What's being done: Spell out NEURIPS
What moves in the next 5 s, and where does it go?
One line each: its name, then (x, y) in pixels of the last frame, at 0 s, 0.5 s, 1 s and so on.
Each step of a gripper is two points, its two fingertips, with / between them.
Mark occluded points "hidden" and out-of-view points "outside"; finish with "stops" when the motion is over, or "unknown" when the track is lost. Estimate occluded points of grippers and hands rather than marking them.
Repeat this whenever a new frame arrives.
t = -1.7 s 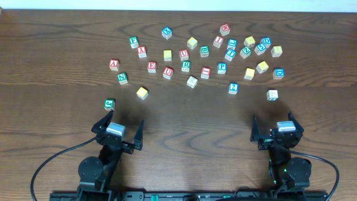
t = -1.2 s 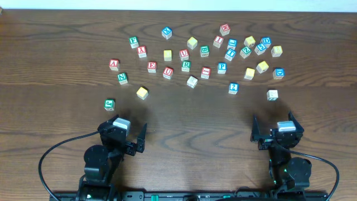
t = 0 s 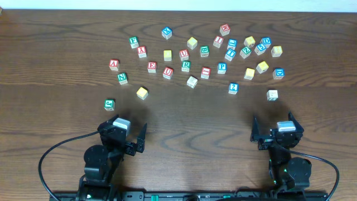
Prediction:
robot's left gripper: (119, 116)/(145, 125) (119, 116)/(145, 125) (119, 116)/(145, 125) (119, 115)/(145, 124) (121, 116)/(147, 124) (119, 113)/(146, 121) (118, 92)/(146, 98) (115, 82)/(145, 88) (101, 77)/(133, 76) (90, 63)/(120, 56) (96, 70)/(124, 64)

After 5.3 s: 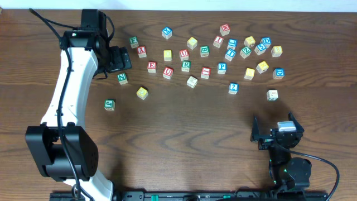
robot's left gripper: (98, 70)/(125, 64) (102, 72)/(128, 67) (104, 74)/(129, 69) (107, 78)/(131, 73) (108, 75)/(132, 71) (108, 74)/(132, 69) (111, 84)/(134, 80) (112, 84)/(134, 80) (114, 83)/(131, 80) (114, 78)/(131, 75) (115, 79)/(128, 77)

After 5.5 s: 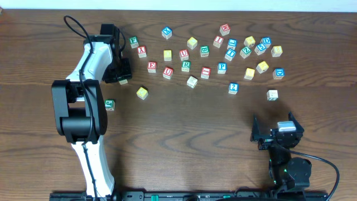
green N block: (123, 79) (122, 79) (122, 79) (116, 68) hidden hidden hidden hidden hidden hidden hidden
robot's left gripper: (115, 80)/(127, 78) (118, 80)/(125, 79) (118, 80)/(124, 79) (114, 68)/(120, 67) (110, 68)/(117, 67) (131, 89)/(138, 89) (143, 110)/(150, 109) (146, 113)/(153, 112) (149, 111)/(155, 110) stops

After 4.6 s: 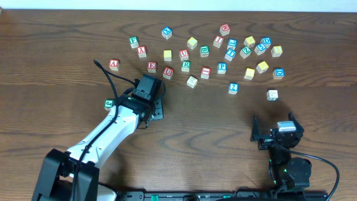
robot's left gripper: (149, 111)/(155, 110) (150, 112)/(156, 111) (150, 112)/(156, 112) (149, 112)/(155, 111) (148, 110)/(154, 110) (145, 111)/(157, 111) (145, 111)/(158, 111) (143, 112)/(157, 112) (139, 102)/(157, 102) (132, 75)/(155, 77) (128, 60)/(150, 63)

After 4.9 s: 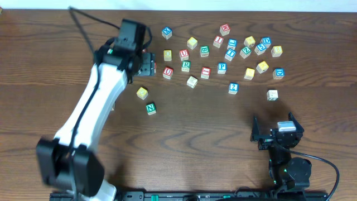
robot's left gripper: (126, 62)/(148, 64) (132, 65)/(152, 68) (135, 59)/(154, 63) (139, 64)/(158, 67) (142, 61)/(160, 63) (142, 62)/(159, 64) (141, 62)/(158, 63) (142, 63)/(158, 65) (143, 64)/(158, 66) (145, 65)/(157, 67) (147, 66)/(155, 67)

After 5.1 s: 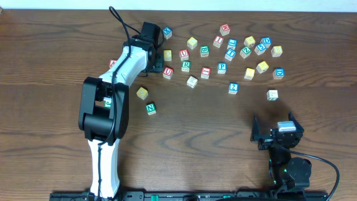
robot's left gripper: (147, 66)/(155, 67) (148, 66)/(154, 66) (147, 66)/(154, 67) (141, 47)/(149, 47) (146, 60)/(154, 60) (160, 89)/(167, 90) (165, 99)/(171, 99) (163, 102)/(170, 102) (161, 104)/(168, 104) (160, 106)/(167, 106) (159, 108)/(165, 107)

